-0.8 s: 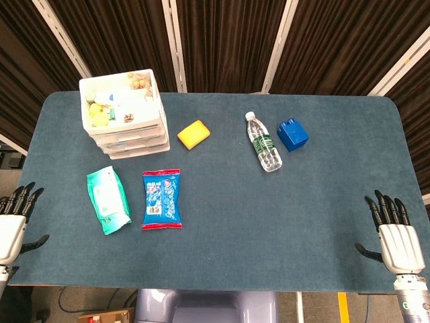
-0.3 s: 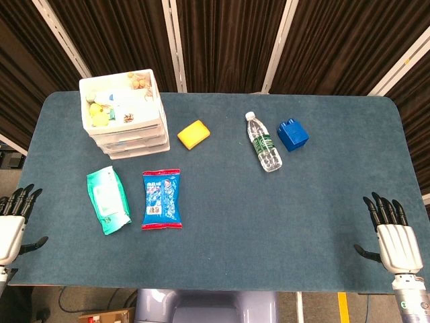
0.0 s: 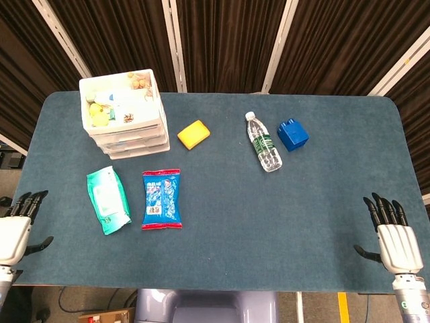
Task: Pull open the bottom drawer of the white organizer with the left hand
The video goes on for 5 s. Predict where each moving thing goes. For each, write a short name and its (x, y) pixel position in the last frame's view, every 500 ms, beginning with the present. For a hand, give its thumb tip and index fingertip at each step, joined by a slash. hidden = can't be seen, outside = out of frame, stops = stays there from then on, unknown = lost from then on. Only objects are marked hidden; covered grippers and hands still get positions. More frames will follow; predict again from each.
left robot hand: (52, 238)/(47, 192) (88, 217)/(85, 183) (119, 191)/(113, 165) (127, 177)/(119, 155) (134, 171)/(125, 151) (142, 165)/(133, 147) (148, 161)/(142, 145) (152, 159)/(146, 145) (150, 166)/(148, 151) (145, 167)/(146, 150) (138, 167)/(142, 146)
right robot hand: (354, 246)/(363, 198) (352, 247)/(361, 199) (350, 249)/(358, 200) (348, 250)/(357, 200) (347, 250)/(356, 201) stops

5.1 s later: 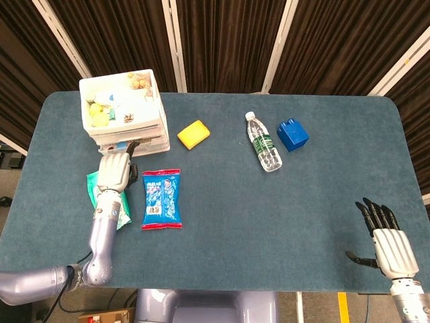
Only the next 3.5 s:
clear plastic drawer: (131, 137) (131, 137) (132, 141) (134, 147) (136, 154) (136, 165) stops
left robot hand: (136, 165)/(139, 143) (124, 163)/(122, 142) (123, 166)/(122, 150) (124, 166)/(127, 159) (126, 171)/(130, 167) (122, 178)/(126, 179) (126, 201)/(121, 156) (105, 219)/(104, 170)

